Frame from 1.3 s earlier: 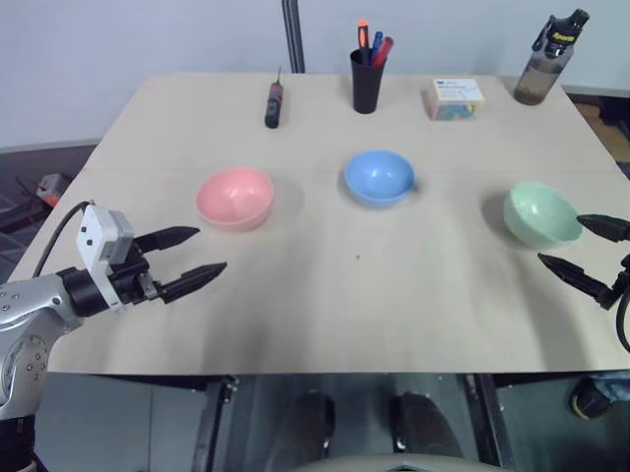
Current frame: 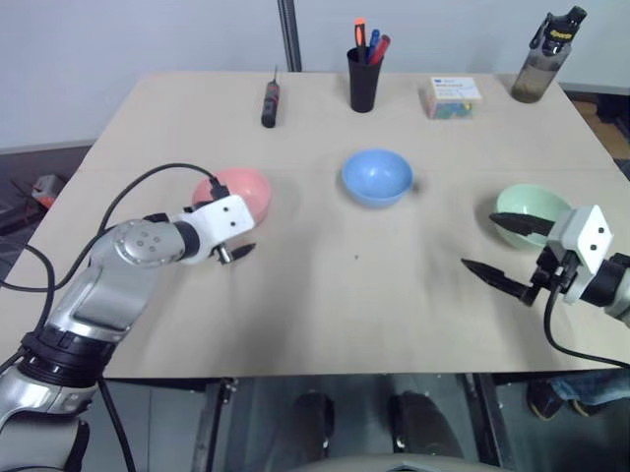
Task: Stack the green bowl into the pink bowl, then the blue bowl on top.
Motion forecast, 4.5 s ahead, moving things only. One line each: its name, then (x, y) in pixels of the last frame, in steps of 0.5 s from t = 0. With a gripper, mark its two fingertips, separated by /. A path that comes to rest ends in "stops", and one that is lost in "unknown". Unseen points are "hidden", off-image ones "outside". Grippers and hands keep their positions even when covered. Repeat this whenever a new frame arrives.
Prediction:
pink bowl: (234, 199) (276, 201) (339, 237) (349, 246) (348, 246) (348, 246) (346, 247) (345, 249) (337, 250) (336, 250)
green bowl: (533, 216) (535, 216) (535, 216) (535, 216) (535, 210) (435, 182) (390, 212) (345, 242) (337, 243) (336, 243)
blue bowl: (378, 178) (378, 178) (378, 178) (378, 178) (378, 178) (375, 178) (374, 178) (372, 178) (378, 156) (395, 131)
left gripper: (232, 206)/(256, 245) (283, 222)/(297, 241) (340, 259)/(340, 279) (328, 210)/(336, 252) (294, 191)/(314, 235) (287, 193)/(305, 238) (283, 190)/(303, 234) (280, 187)/(301, 230) (276, 186)/(300, 229) (273, 187)/(298, 228)
right gripper: (488, 216)/(461, 260) (477, 220)/(448, 262) (476, 220)/(447, 261) (501, 213)/(467, 246) (503, 214)/(488, 227) (420, 206)/(404, 216) (409, 183)/(396, 211) (399, 161)/(388, 206) (389, 167)/(381, 195) (388, 165)/(382, 174)

